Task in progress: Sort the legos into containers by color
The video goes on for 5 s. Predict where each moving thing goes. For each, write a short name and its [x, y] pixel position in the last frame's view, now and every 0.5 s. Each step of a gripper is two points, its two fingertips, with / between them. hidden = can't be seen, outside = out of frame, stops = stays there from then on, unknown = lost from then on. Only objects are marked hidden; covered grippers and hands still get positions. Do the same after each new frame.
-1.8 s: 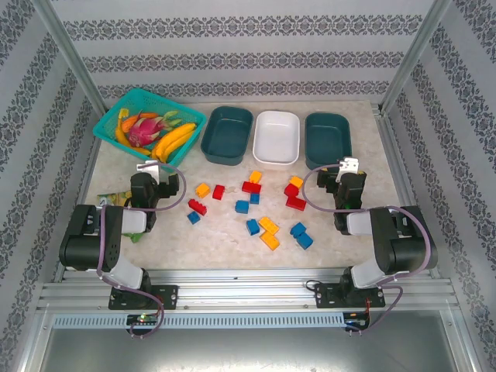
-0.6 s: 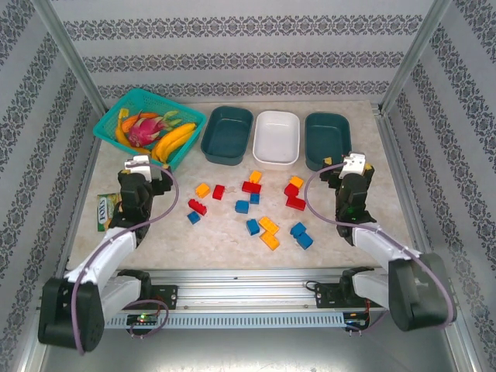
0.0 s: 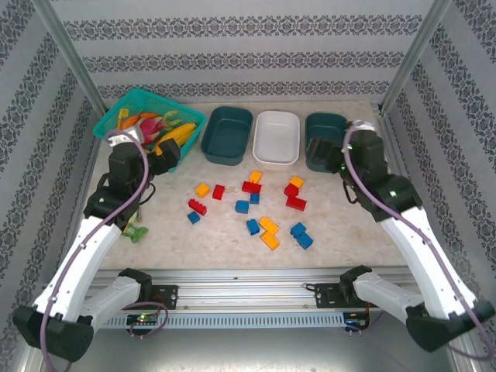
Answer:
blue lego brick: [298, 230] [298, 230] [298, 230] [298, 230] [298, 229] [304, 202] [315, 161] [319, 158] [323, 155] hidden [324, 154]
robot's left gripper: [145, 154]/[172, 144] [203, 197]/[229, 198] [210, 207]/[234, 209] [210, 207]/[234, 209] [211, 207]/[235, 208] [215, 205]/[239, 206] [243, 162]/[268, 157] [262, 134]/[285, 126] [255, 138]/[279, 130] [195, 169]/[221, 163] [191, 184]/[212, 187]
robot's right gripper: [317, 144]/[347, 152] [296, 229]/[322, 224] [291, 234]/[311, 227] [290, 231]/[304, 226] [292, 231]/[303, 227] [291, 205]/[302, 203] [319, 145]/[329, 148] [322, 148]/[333, 152] [320, 135]/[336, 141] [279, 162]/[298, 163] [264, 213]/[282, 205]

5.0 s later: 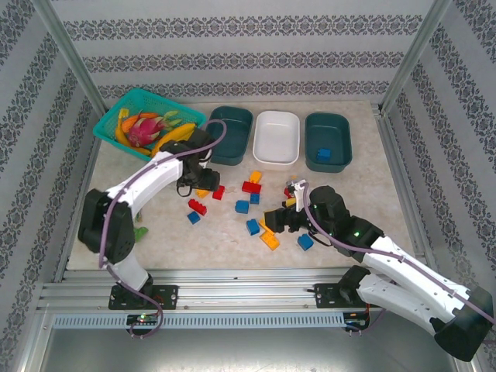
yellow lego brick: [202, 190] [202, 190] [201, 190] [201, 184] [210, 160] [223, 137] [230, 143] stops
long red lego brick: hidden hidden hidden hidden hidden [295, 203] [295, 203] [295, 203] [294, 205] [291, 212] [291, 213]
robot's left gripper: [191, 184]/[212, 187] [192, 187]/[209, 194] [195, 188]/[205, 192] [197, 189]/[205, 192] [204, 150]/[212, 152] [218, 139]/[225, 140] [222, 143]/[237, 142] [216, 127]/[237, 123] [210, 166]/[232, 158] [201, 174]/[223, 165] [202, 175]/[223, 167]
robot's right gripper: [264, 213]/[282, 204] [261, 215]/[279, 206] [260, 216]/[278, 207] [259, 212]/[277, 204] [263, 180]/[284, 175] [268, 144]/[290, 147] [280, 146]/[301, 151] [290, 179]/[315, 186] [287, 202]/[313, 209] [285, 200]/[307, 208] [286, 210]/[305, 220]

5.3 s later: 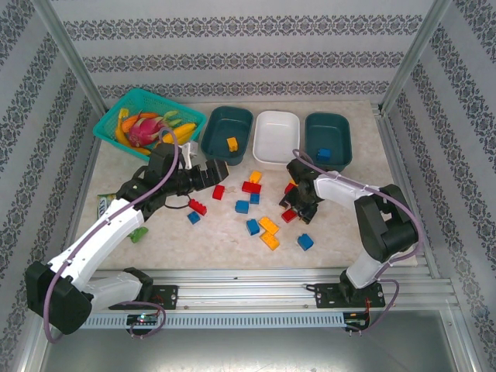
long red lego brick: [291, 214] [291, 212] [283, 171] [277, 147] [275, 147] hidden [274, 147] stops
robot's left gripper: [206, 178]/[228, 171] [207, 178]/[229, 171] [217, 151]/[238, 140] [224, 142]/[245, 130] [218, 145]/[239, 132] [198, 159]/[221, 146] [187, 195]/[208, 180] [204, 215]/[222, 202] [185, 212]/[195, 201] [189, 208]/[200, 197] [191, 210]/[199, 203]
robot's right gripper: [287, 209]/[301, 219] [289, 208]/[295, 213] [276, 150]/[283, 152] [274, 143]/[281, 145] [269, 129]/[284, 135] [271, 132]/[287, 134] [266, 194]/[281, 188] [271, 201]/[287, 195] [268, 207]/[283, 201] stops

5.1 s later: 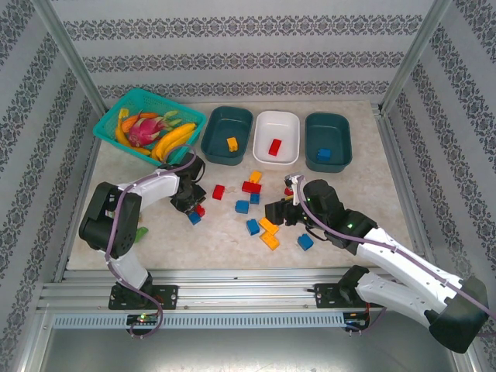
long red lego brick: [197, 208] [208, 181] [242, 159] [269, 148] [270, 153] [269, 155] [268, 155] [268, 155] [268, 155] [268, 155] hidden
robot's left gripper: [192, 210]/[199, 204] [198, 190]/[203, 186] [248, 149]/[254, 146] [266, 142]/[271, 141] [264, 150]/[274, 147] [265, 139]/[279, 133] [229, 116]/[247, 108] [143, 204]/[161, 192] [137, 221]/[153, 209] [151, 219]/[167, 208] [212, 168]/[228, 159]
robot's right gripper: [265, 207]/[281, 202] [267, 199]/[285, 194] [297, 157]/[315, 162] [300, 150]/[317, 158] [298, 150]/[315, 158] [295, 155]/[313, 161] [270, 178]/[290, 177] [193, 220]/[213, 208] [190, 223]/[204, 214] [194, 213]/[201, 209] [271, 144]/[279, 145]

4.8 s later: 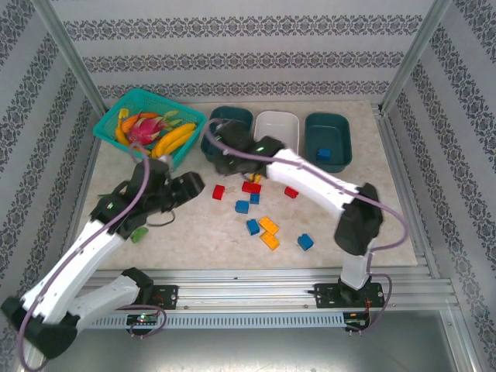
yellow lego brick: [255, 177] [255, 177] [255, 177] [255, 177] [255, 177] [255, 177] hidden hidden hidden hidden [222, 150]
robot's left gripper: [185, 192]/[201, 183] [240, 153]/[256, 145] [256, 151]/[271, 144] [255, 149]/[270, 142] [244, 155]/[260, 153] [243, 172]/[259, 173] [249, 175]/[263, 179] [250, 178]/[257, 180] [226, 138]/[234, 139] [218, 149]/[226, 149] [213, 149]/[226, 148]
robot's right gripper: [220, 165]/[229, 163] [311, 141]/[319, 143] [314, 155]/[321, 158] [312, 152]/[324, 157] [302, 129]/[318, 134] [288, 192]/[306, 195] [287, 193]/[306, 197] [285, 191]/[304, 196] [272, 175]/[291, 177] [261, 165]/[280, 166] [258, 171]/[278, 172]

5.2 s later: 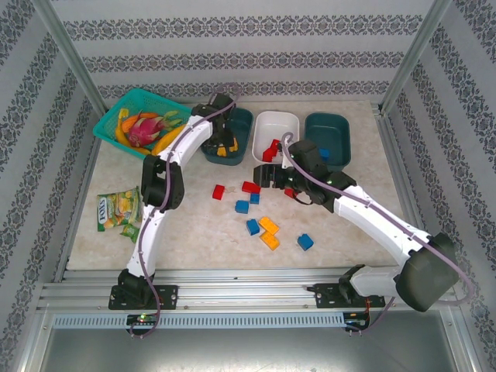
small red lego brick: [219, 192] [219, 192] [219, 192] [219, 192] [219, 191] hidden [284, 153] [287, 158] stops
robot's left gripper: [213, 146]/[227, 145] [181, 154]/[199, 148] [163, 209]/[179, 201] [164, 210]/[180, 202] [171, 208]/[187, 200] [214, 178]/[231, 173] [228, 171]/[245, 167] [228, 171]/[245, 167] [223, 167]/[241, 162] [224, 181]/[238, 173] [237, 192]/[248, 178]
robot's right gripper: [255, 174]/[275, 174] [226, 183]/[243, 181] [205, 187]/[224, 187] [214, 195]/[226, 195] [221, 179]/[230, 179] [279, 141]/[288, 142] [281, 152]/[290, 154] [277, 144]/[291, 149] [272, 123]/[292, 125] [284, 201]/[302, 198] [280, 204]/[297, 201]

